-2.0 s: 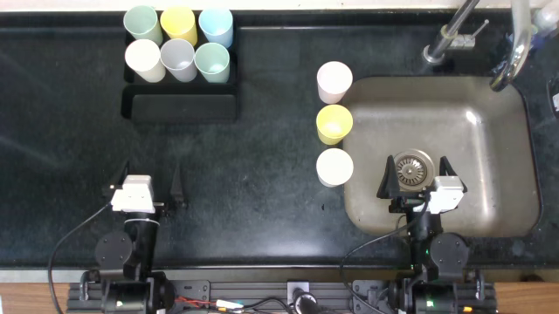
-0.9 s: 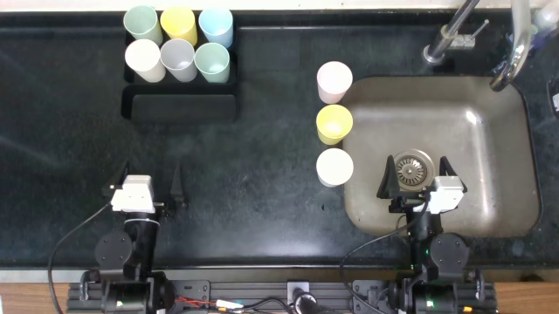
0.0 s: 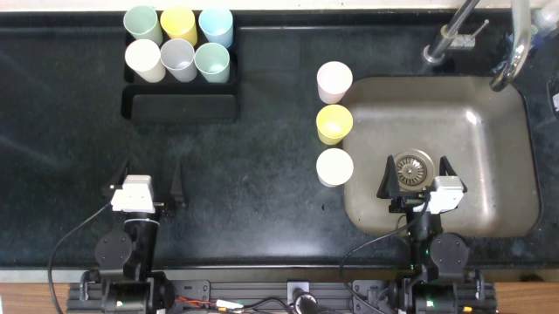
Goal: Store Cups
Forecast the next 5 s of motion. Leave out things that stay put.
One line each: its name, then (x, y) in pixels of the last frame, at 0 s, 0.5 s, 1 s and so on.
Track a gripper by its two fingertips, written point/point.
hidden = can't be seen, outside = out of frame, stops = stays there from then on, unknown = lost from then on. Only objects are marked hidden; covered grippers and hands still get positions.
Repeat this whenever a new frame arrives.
robot's left gripper: (128, 162)/(176, 163) (128, 162)/(176, 163) (128, 162)/(176, 163) (130, 162)/(175, 162) (137, 64)/(182, 41) (302, 70)/(345, 70) (294, 71)/(336, 70) (290, 70)/(332, 68) (289, 79)/(329, 78) (298, 78)/(321, 77) (306, 80)/(307, 80)

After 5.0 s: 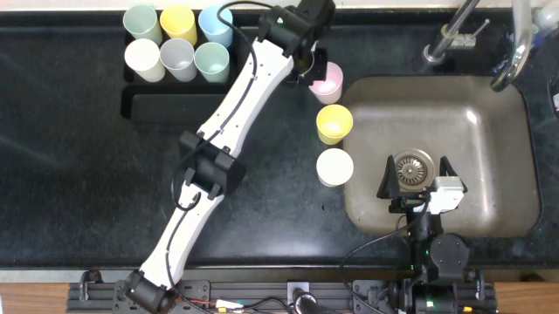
pink cup: (326, 83) (170, 9) (142, 92) (139, 92) (135, 91) (134, 93) stops
robot's left gripper: (306, 80)/(307, 80) (123, 19)/(123, 19) (121, 100)/(121, 100) (118, 99)/(118, 98) (117, 99)/(117, 99) (114, 102)/(114, 102) (118, 101)/(118, 101) (113, 105)/(126, 93) (103, 104)/(133, 74) (291, 80)/(337, 81) (302, 119)/(345, 126)

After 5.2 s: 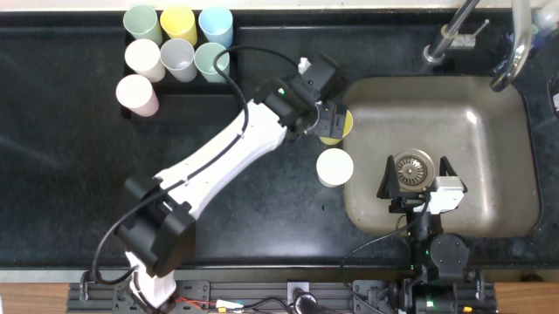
yellow cup: (334, 124) (334, 124) (278, 111) (221, 99) (177, 88) (180, 88) (180, 94) stops
robot's left gripper: (293, 115)/(335, 120) (294, 121)/(333, 122) (309, 104)/(309, 104) (162, 89)/(163, 88) (158, 96)/(159, 96) (162, 96)/(162, 95) (164, 103)/(164, 102) (146, 118)/(180, 94) (94, 132)/(142, 107) (51, 188)/(101, 161) (122, 153)/(172, 157)

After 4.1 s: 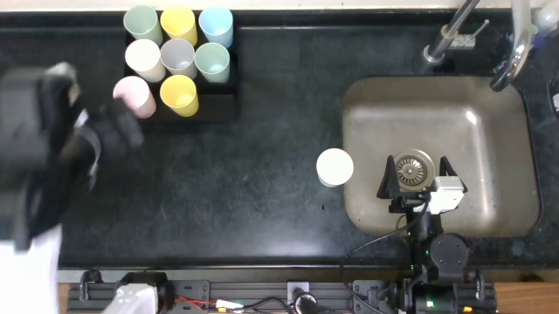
robot's left gripper: (75, 139)/(128, 114) (69, 166)/(115, 145) (135, 161)/(182, 165) (130, 162)/(177, 165) stops
robot's right gripper: (392, 157)/(440, 157) (392, 157)/(440, 157) (392, 157)/(440, 157) (392, 157)/(440, 157) (392, 157)/(440, 157) (392, 157)/(440, 157) (408, 154)/(463, 155) (379, 145)/(427, 146) (347, 166)/(388, 151) (344, 166)/(380, 149) (343, 162)/(377, 143)

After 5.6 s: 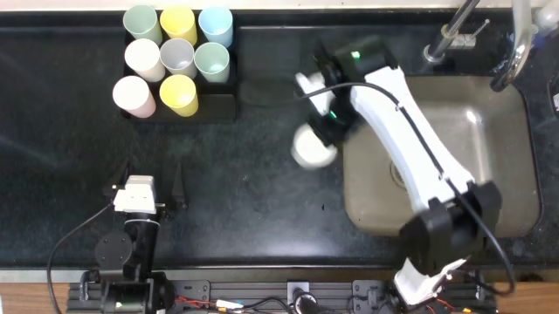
white cup: (314, 146) (249, 61) (231, 84) (224, 97) (222, 98) (221, 97) (224, 101) (220, 100) (216, 98) stops
robot's right gripper: (329, 137)/(329, 137) (268, 58)/(268, 58) (241, 84)/(241, 84) (242, 91)/(242, 91) (238, 91)/(238, 91) (236, 90)/(236, 90) (240, 95)/(240, 95) (235, 102)/(246, 92) (226, 108)/(256, 81) (245, 49)/(287, 28) (409, 52)/(462, 70)

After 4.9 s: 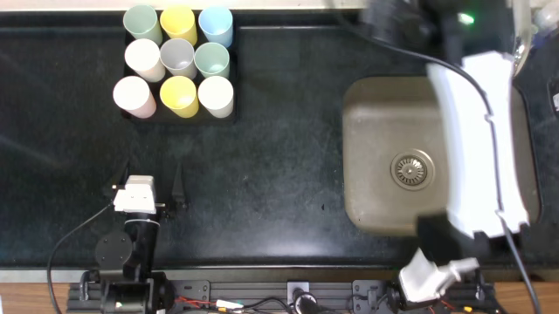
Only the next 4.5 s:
robot's right gripper: (385, 23)/(442, 33) (437, 79)/(484, 102) (395, 147)/(447, 144) (386, 157)/(436, 152) (396, 158)/(447, 156) (389, 159)/(439, 155) (388, 159)/(439, 155) (389, 159)/(439, 155) (382, 160)/(432, 154) (382, 160)/(432, 154)

